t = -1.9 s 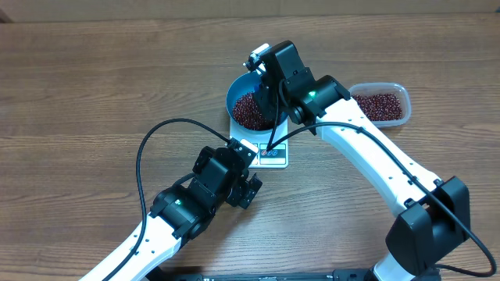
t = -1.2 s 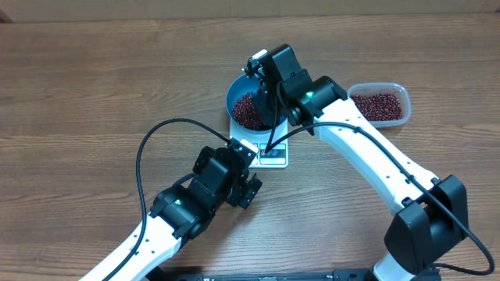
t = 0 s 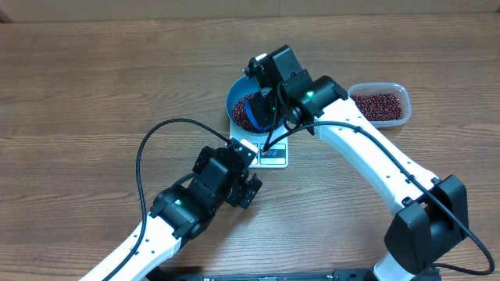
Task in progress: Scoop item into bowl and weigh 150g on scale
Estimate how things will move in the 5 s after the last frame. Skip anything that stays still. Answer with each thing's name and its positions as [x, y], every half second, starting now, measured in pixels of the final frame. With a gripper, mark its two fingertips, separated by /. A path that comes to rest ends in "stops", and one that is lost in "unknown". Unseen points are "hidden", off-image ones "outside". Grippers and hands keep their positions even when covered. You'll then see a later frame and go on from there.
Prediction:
blue plastic scoop: [264, 112] [271, 98] [275, 94] [280, 98] [273, 108] [268, 107] [265, 101] [266, 104] [260, 108] [269, 95] [277, 89]
robot's right gripper: [259, 105]/[259, 105] [269, 86]/[269, 86] [275, 82]/[275, 82] [274, 85]/[274, 85] [270, 101]/[270, 101] [263, 103]/[263, 103] [260, 92]/[260, 92] [262, 99]/[262, 99] [257, 100]/[257, 100] [270, 81]/[270, 81] [273, 76]/[273, 76]

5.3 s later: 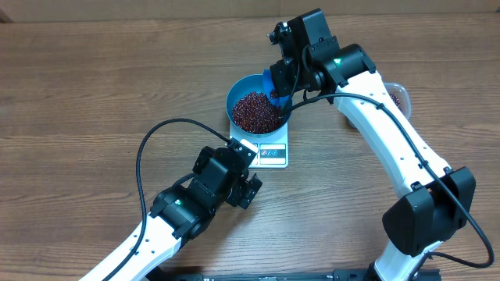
blue plastic scoop: [281, 88] [277, 92] [276, 96] [276, 96] [276, 96] [276, 96] [276, 97] [277, 98] [283, 96] [288, 93] [283, 97]
robot's right gripper: [279, 76]/[279, 76] [266, 83]/[266, 83] [268, 82]/[268, 82] [272, 81]/[272, 81] [273, 79]/[273, 79] [273, 79]/[273, 79] [273, 80]/[273, 80] [268, 86]/[268, 86] [284, 76]/[284, 76] [286, 78]/[286, 78] [266, 87]/[266, 87]

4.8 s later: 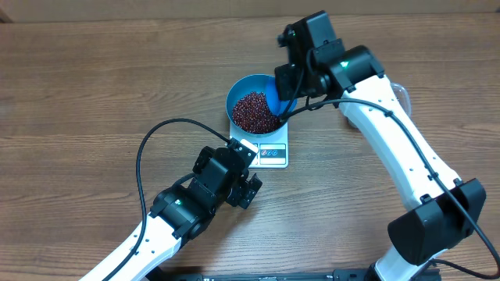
blue plastic scoop: [285, 95] [279, 99] [275, 104] [271, 105] [273, 94] [273, 85] [277, 90] [329, 76] [367, 80] [403, 87] [402, 89]
robot's right gripper: [281, 83]/[281, 83] [261, 89]/[261, 89] [264, 94]/[264, 94] [256, 97]/[256, 97] [269, 84]/[269, 84] [276, 76]/[276, 76] [279, 80]/[279, 80] [331, 64]/[331, 64] [396, 74]/[396, 74] [427, 74]/[427, 74] [402, 81]/[402, 81]

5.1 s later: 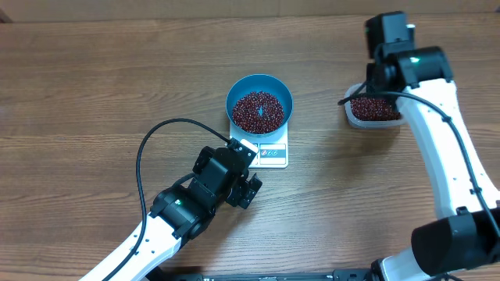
blue plastic scoop: [391, 87] [389, 94] [366, 85] [375, 90] [382, 104] [380, 109] [379, 112] stops
robot's right gripper: [398, 83]/[398, 83] [385, 80]/[385, 80] [369, 72]/[369, 72] [367, 77]/[367, 77] [385, 76]/[397, 93] [375, 82]/[399, 113] [379, 100]/[407, 129] [380, 129]/[412, 155] [352, 109]/[390, 126] [364, 125]/[409, 134] [370, 122]/[417, 130]

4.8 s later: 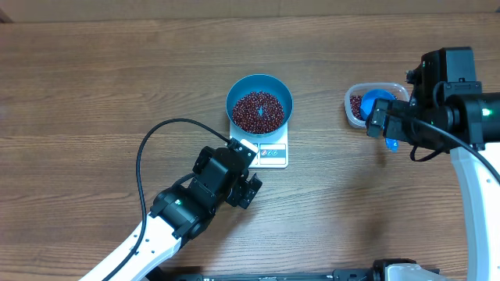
robot's left gripper: [219, 155]/[253, 177] [219, 155]/[253, 177] [217, 161]/[250, 183] [207, 173]/[241, 194] [183, 154]/[223, 169] [147, 150]/[193, 162] [128, 152]/[173, 158] [133, 164]/[173, 164] stops

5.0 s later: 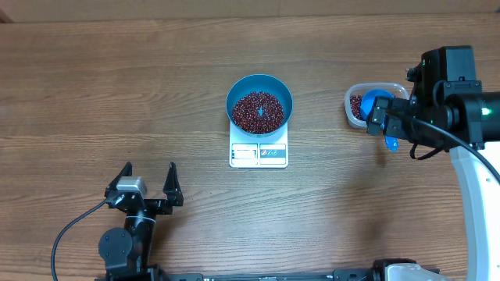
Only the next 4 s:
robot's right gripper: [371, 121]/[417, 130] [371, 121]/[417, 130] [371, 121]/[417, 130] [389, 70]/[439, 79] [387, 88]/[436, 84] [371, 136]/[415, 129] [363, 152]/[404, 147] [353, 159]/[394, 154] [357, 158]/[399, 154]

